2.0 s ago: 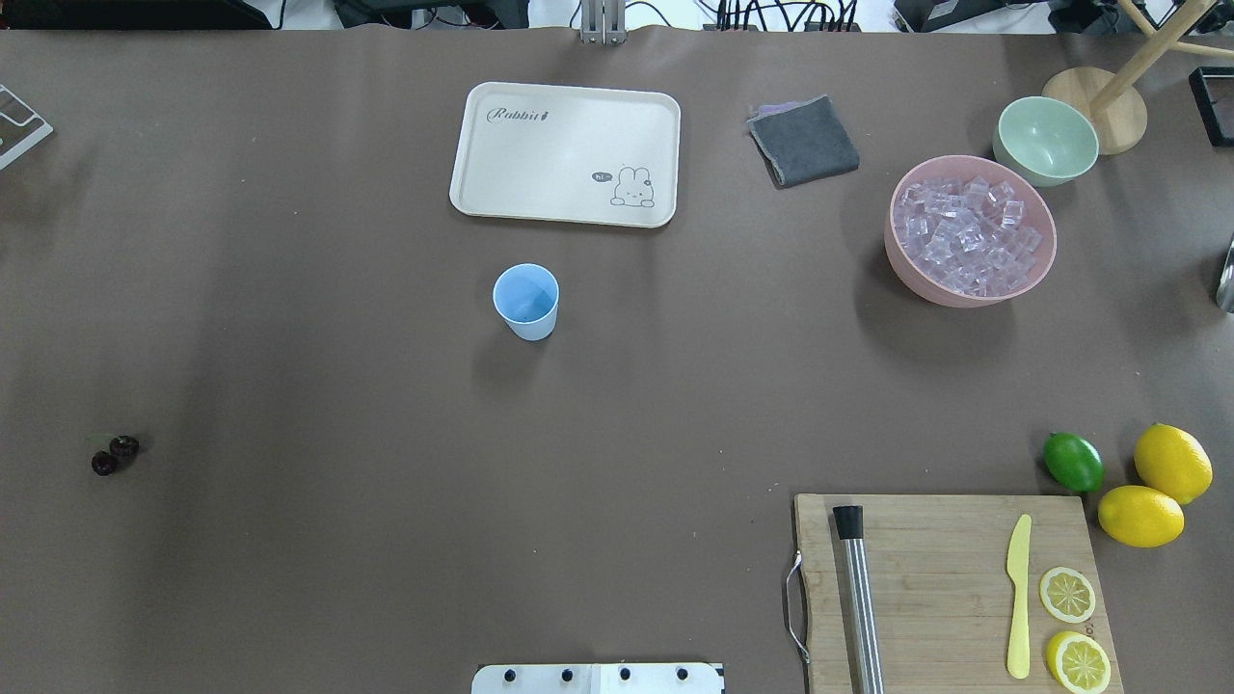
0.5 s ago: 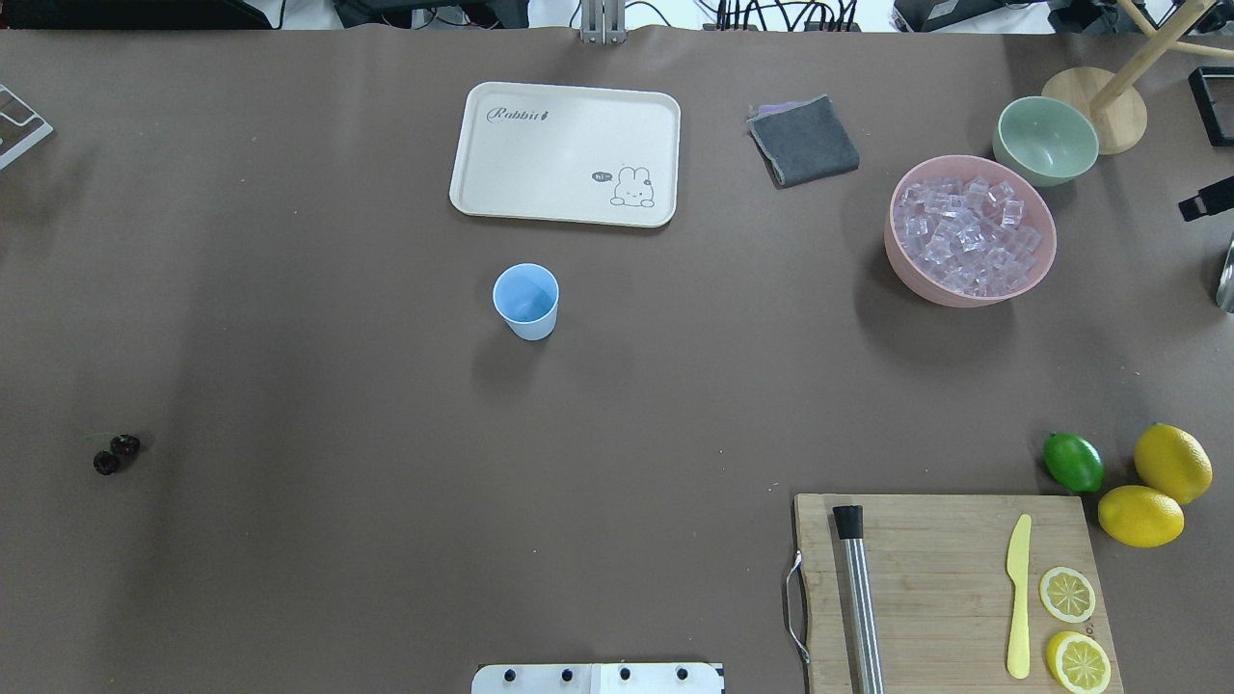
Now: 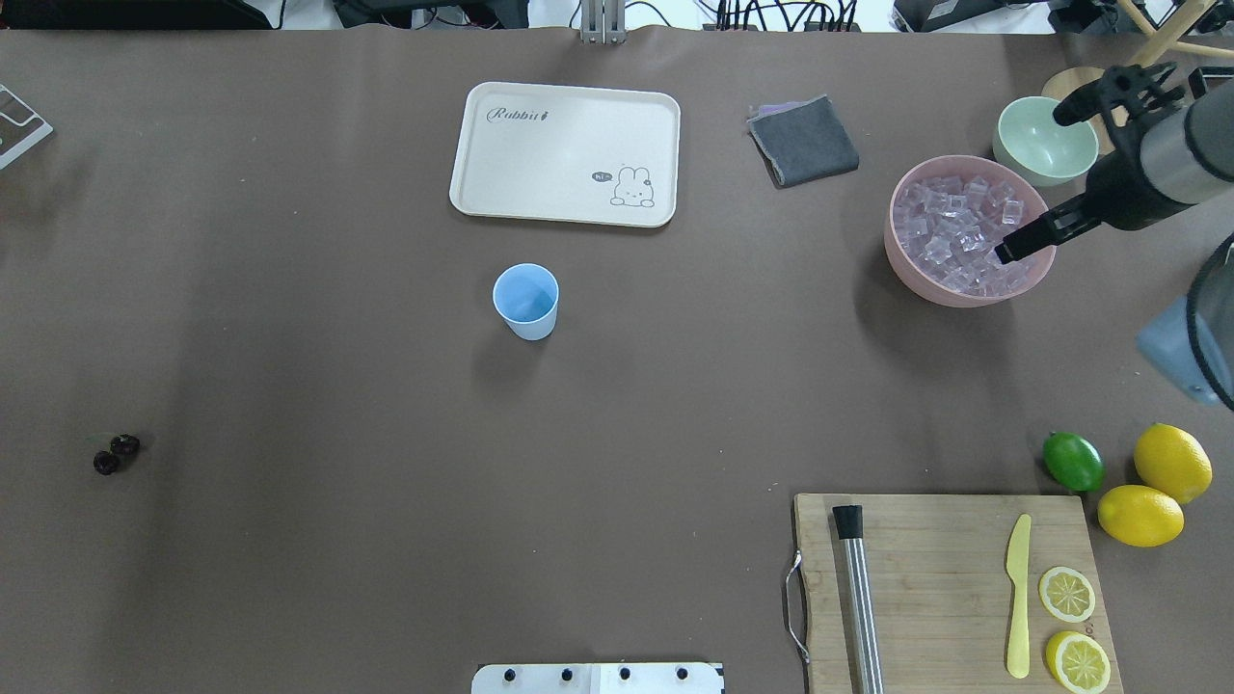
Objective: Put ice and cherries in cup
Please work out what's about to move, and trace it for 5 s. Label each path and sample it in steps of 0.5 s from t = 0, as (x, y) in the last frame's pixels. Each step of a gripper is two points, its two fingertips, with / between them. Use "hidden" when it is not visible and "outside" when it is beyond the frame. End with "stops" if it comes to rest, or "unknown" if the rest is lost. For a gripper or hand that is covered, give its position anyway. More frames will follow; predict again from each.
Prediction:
clear ice cube: (937, 251) (937, 251) (937, 251) (937, 251) (937, 251) (936, 249) (902, 219) (795, 189) (586, 255) (533, 287) (529, 297)
robot's right gripper: (966, 265)/(1027, 235) (931, 260)/(987, 231) (930, 258)/(979, 234) (931, 255)/(971, 236) (924, 252)/(949, 242) (923, 250)/(938, 244) (907, 202)/(922, 197) (779, 188)/(798, 186) (572, 256)/(591, 256) (522, 277)/(541, 276) (508, 282)/(547, 280)

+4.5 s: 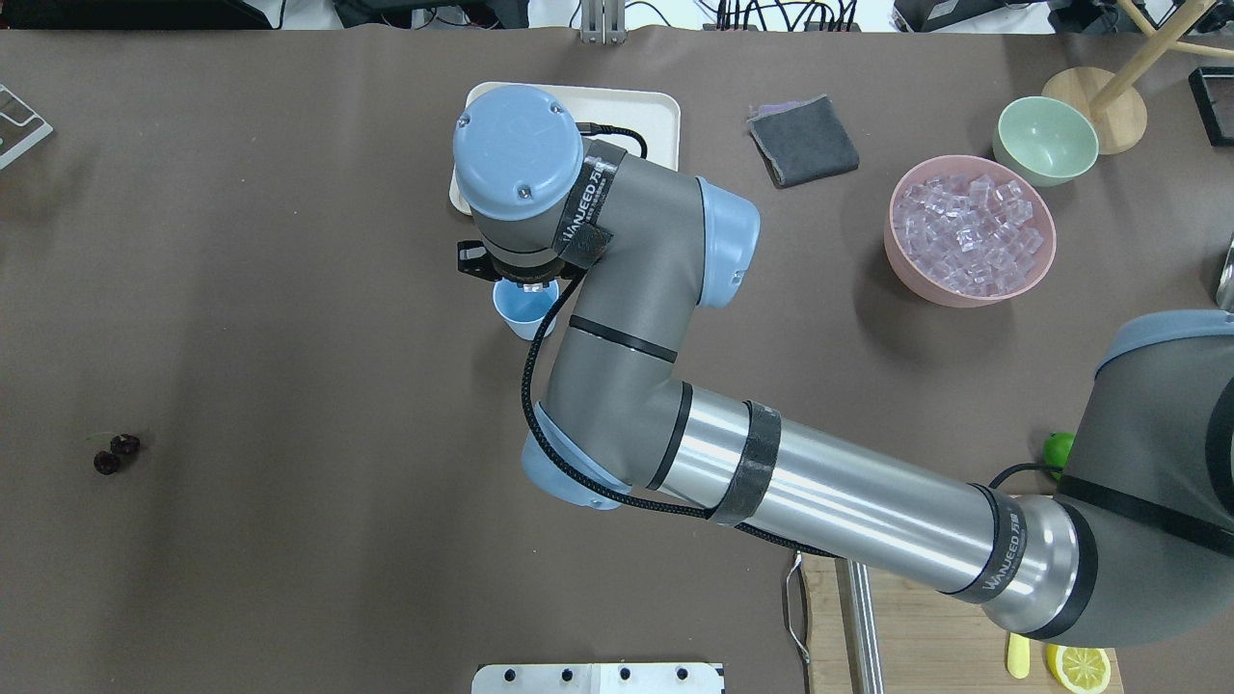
clear ice cube: (966, 262) (966, 262) (966, 262) (966, 262) (966, 262) (966, 262) (966, 262) (966, 262) (966, 262) (962, 253) (800, 240)
robot's right gripper: (522, 277)/(541, 276) (507, 282)/(548, 280) (580, 271)/(653, 261) (808, 246)/(872, 225) (937, 243)/(997, 213) (978, 238)/(1036, 202) (968, 247)/(1021, 212) (959, 258)/(1005, 227) (966, 256)/(989, 240) (963, 231)/(979, 221) (844, 214)/(863, 207)

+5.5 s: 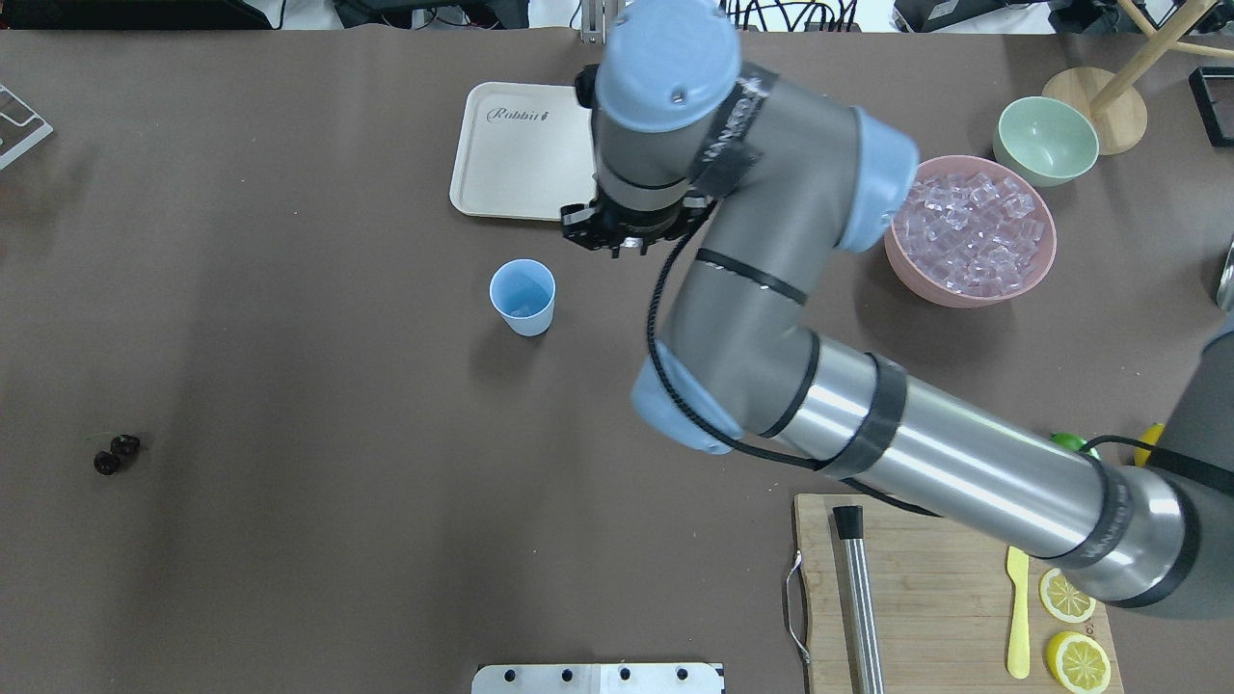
clear ice cube: (629, 243) (538, 280) (523, 297) stops
robot's right gripper: (623, 249)/(644, 246) (537, 276)/(558, 274) (520, 288)/(540, 286) (511, 288)/(556, 281) (630, 254)/(702, 238) (866, 201)/(930, 170) (935, 209)/(994, 169) (960, 211)/(1010, 163) (967, 211)/(1009, 166) (968, 204)/(992, 178) (959, 208)/(997, 170)

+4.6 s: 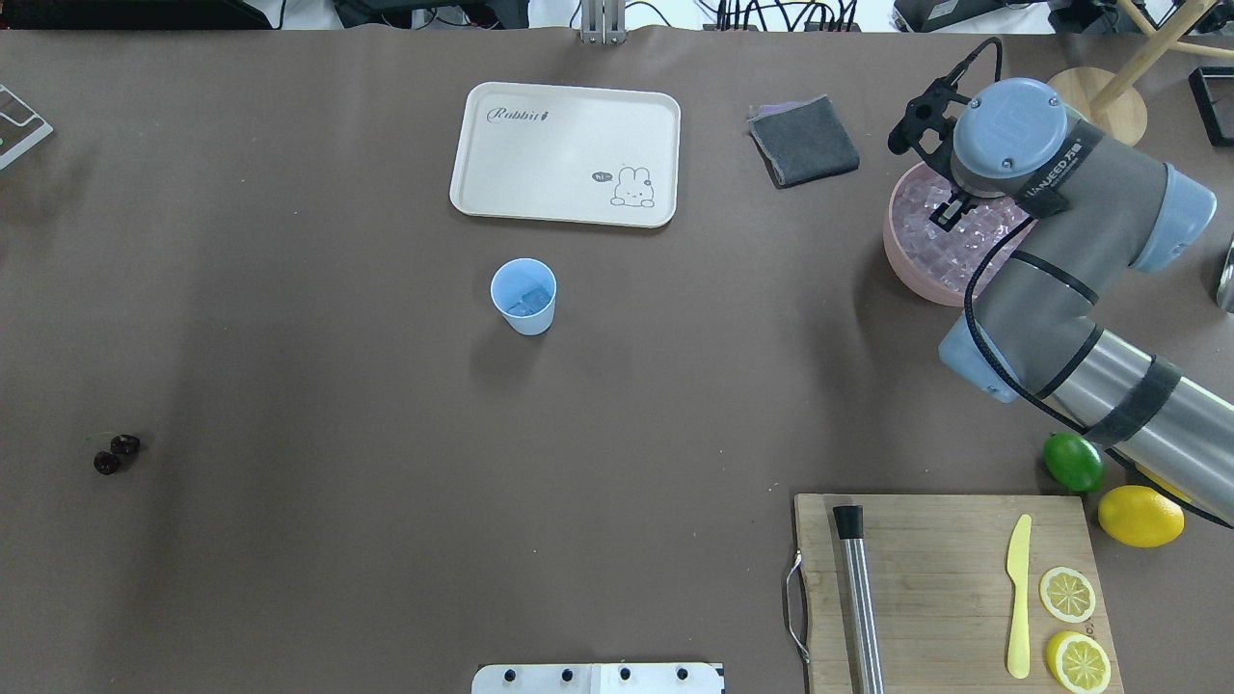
robot's right gripper: (962, 205)/(992, 172) (960, 211)/(998, 173) (963, 217)/(994, 187) (964, 225)/(991, 198) (966, 227)/(991, 203) (965, 229)/(989, 205) (975, 209)/(987, 198) (983, 218)/(1000, 203) (968, 236)/(1001, 202) (976, 232)/(999, 206) (981, 229)/(996, 212)

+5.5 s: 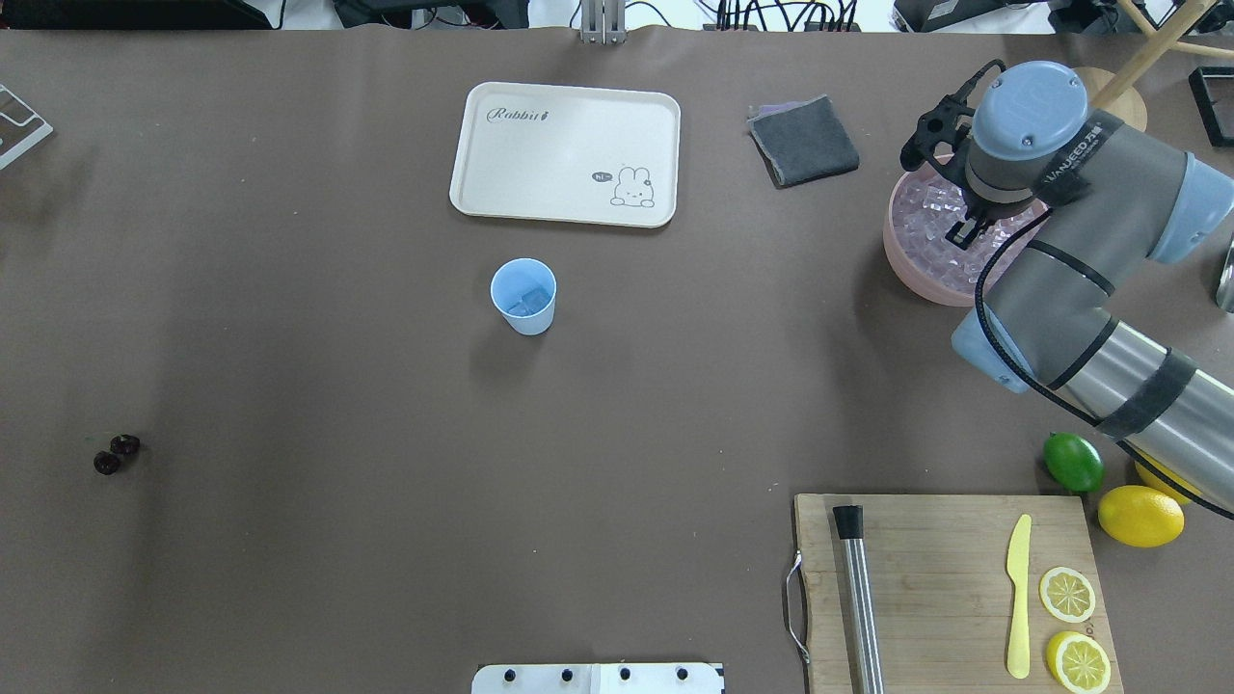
clear ice cube: (962, 237) (959, 237) (954, 234) hidden hidden hidden hidden hidden hidden (519, 301) (519, 301)
robot's right gripper: (979, 228)/(994, 210) (971, 226)/(990, 204) (965, 223)/(983, 201) (963, 195)/(980, 178) (772, 210)/(794, 198) (673, 261)/(697, 262) (651, 265)/(673, 271) (540, 261)/(562, 265) (496, 276)/(521, 278) (503, 266)/(544, 269) (623, 232)/(701, 231)

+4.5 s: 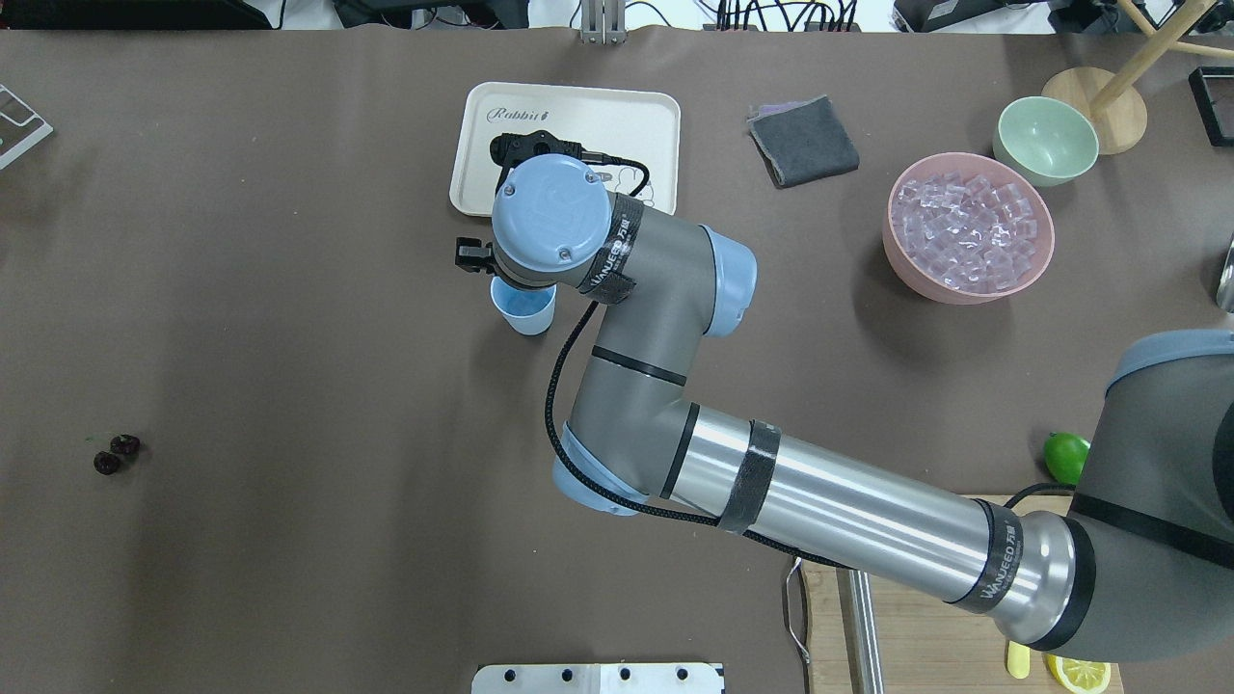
robot's left gripper: outside outside outside outside outside outside outside outside (41, 348)/(104, 361) (68, 385)/(130, 400) (70, 425)/(125, 442)
robot's right gripper: (504, 265)/(545, 269) (629, 231)/(708, 230) (942, 226)/(1015, 201) (1162, 219)/(1230, 184) outside outside outside outside outside outside outside

